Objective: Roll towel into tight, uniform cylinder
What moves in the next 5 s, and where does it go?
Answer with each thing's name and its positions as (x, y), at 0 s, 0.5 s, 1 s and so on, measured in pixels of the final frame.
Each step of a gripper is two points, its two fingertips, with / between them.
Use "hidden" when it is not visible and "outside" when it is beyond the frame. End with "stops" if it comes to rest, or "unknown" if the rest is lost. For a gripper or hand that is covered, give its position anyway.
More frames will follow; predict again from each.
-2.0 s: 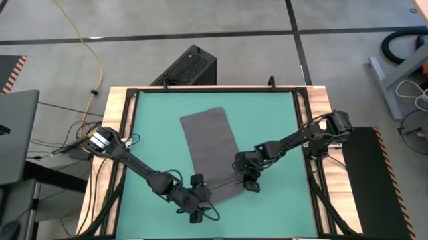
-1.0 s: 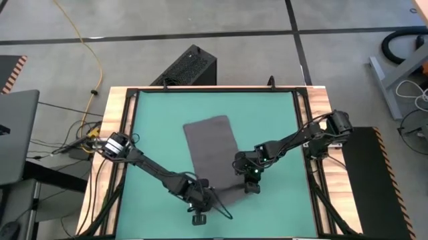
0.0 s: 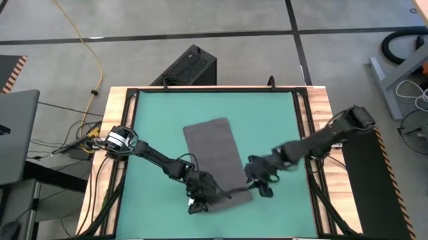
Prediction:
gray towel: (216, 165) (215, 164) (215, 163) (216, 160) (217, 158) (216, 156) stops
robot's left gripper: (206, 210)/(206, 210) (207, 206)/(206, 206) (207, 203)/(207, 206) (201, 193)/(201, 198) (207, 190)/(206, 195) (209, 189)/(208, 196) (205, 188)/(205, 194) (203, 188)/(203, 193) (203, 188)/(203, 194) (203, 192)/(202, 200) (201, 191)/(200, 200)
robot's right gripper: (249, 190)/(248, 184) (248, 201)/(245, 193) (245, 194)/(243, 185) (246, 194)/(246, 193) (243, 193)/(243, 193) (240, 185)/(240, 185) (239, 184)/(239, 182) (243, 188)/(240, 181) (245, 195)/(241, 187) (242, 189)/(239, 180) (240, 186)/(238, 180)

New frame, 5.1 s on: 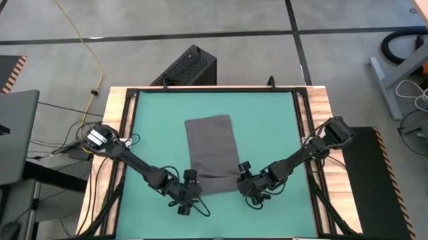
gray towel: (214, 155) (214, 156) (215, 161) (211, 167) (211, 168) (209, 166) (209, 165) stops
robot's left gripper: (201, 189)/(199, 200) (198, 187)/(197, 192) (195, 200)/(195, 200) (192, 202)/(192, 203) (187, 204)/(187, 206) (199, 198)/(198, 201) (216, 202)/(216, 204) (212, 193)/(212, 193) (211, 192)/(211, 192) stops
robot's right gripper: (240, 186)/(238, 180) (242, 186)/(241, 184) (244, 192)/(244, 191) (242, 196)/(242, 196) (239, 192)/(239, 191) (238, 189)/(238, 188) (238, 189)/(238, 188) (238, 190)/(238, 189) (239, 189)/(239, 187) (243, 179)/(243, 176) (243, 193)/(240, 189)

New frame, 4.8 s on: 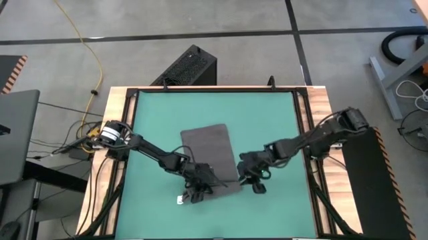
robot's left gripper: (208, 191)/(208, 191) (209, 191)/(209, 191) (209, 193)/(209, 193) (210, 188)/(210, 188) (209, 189)/(209, 189) (206, 182)/(206, 182) (204, 175)/(204, 175) (205, 174)/(205, 174) (204, 174)/(204, 174) (204, 174)/(204, 174) (204, 170)/(204, 170)
robot's right gripper: (241, 186)/(239, 181) (242, 193)/(238, 187) (239, 192)/(234, 182) (237, 186)/(237, 185) (239, 191)/(239, 190) (239, 192)/(239, 191) (237, 190)/(237, 188) (244, 184)/(245, 180) (242, 192)/(240, 185) (234, 194)/(232, 183) (232, 185)/(231, 176)

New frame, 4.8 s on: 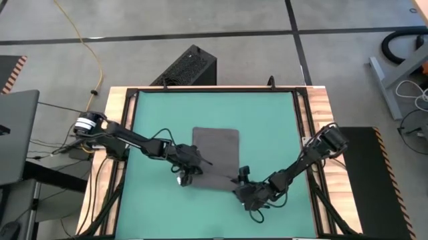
robot's left gripper: (204, 173)/(204, 173) (203, 178)/(203, 178) (201, 181)/(201, 181) (205, 183)/(205, 183) (205, 168)/(205, 172) (196, 169)/(196, 172) (196, 172)/(196, 172) stops
robot's right gripper: (233, 191)/(232, 179) (229, 184)/(229, 182) (229, 191)/(229, 190) (229, 187)/(229, 187) (228, 185)/(229, 184) (227, 184)/(228, 181) (233, 174)/(234, 170) (236, 171)/(235, 164) (235, 179)/(234, 168) (235, 183)/(234, 170) (230, 181)/(230, 179)

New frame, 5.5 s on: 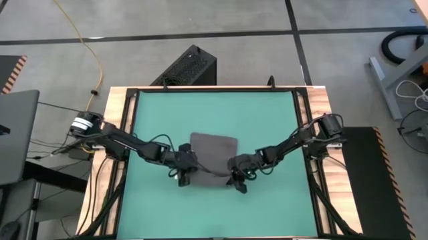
gray towel: (211, 161) (211, 160) (211, 159) (211, 159) (211, 159) (211, 159) (207, 165) (202, 158) (200, 158) (199, 160) (199, 163)
robot's left gripper: (198, 169)/(198, 169) (196, 163)/(196, 163) (195, 164)/(195, 169) (193, 169)/(192, 178) (193, 170)/(192, 182) (188, 176)/(188, 177) (186, 180)/(186, 181) (186, 172)/(187, 173) (186, 172)/(187, 174) (186, 173)/(186, 176) (179, 173)/(180, 175)
robot's right gripper: (228, 184)/(228, 183) (225, 183)/(225, 182) (225, 182)/(225, 182) (224, 182)/(224, 181) (224, 182)/(224, 181) (224, 183)/(224, 182) (235, 174)/(236, 168) (226, 186)/(225, 177) (217, 182)/(217, 172) (220, 177)/(220, 172) (222, 182)/(222, 181)

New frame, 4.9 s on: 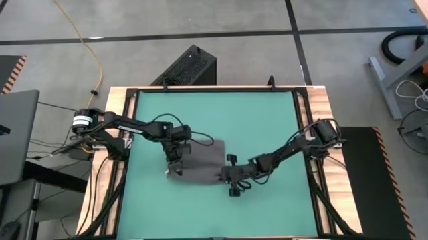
gray towel: (198, 162) (201, 166) (201, 166) (196, 166) (194, 167) (194, 169) (194, 169) (194, 169) (195, 169) (199, 172) (203, 175)
robot's left gripper: (181, 173)/(181, 175) (184, 160)/(184, 163) (194, 173)/(194, 174) (190, 179)/(189, 179) (189, 182)/(189, 182) (189, 183)/(189, 183) (189, 183)/(189, 183) (189, 183)/(189, 183) (190, 183)/(190, 183) (190, 184)/(190, 184) (193, 185)/(193, 185)
robot's right gripper: (222, 181)/(222, 180) (221, 184)/(221, 184) (221, 183)/(221, 183) (220, 181)/(221, 180) (218, 167)/(218, 167) (214, 166)/(214, 165) (231, 168)/(228, 162) (232, 174)/(229, 168) (225, 175)/(219, 165) (220, 174)/(215, 166) (226, 180)/(226, 179)

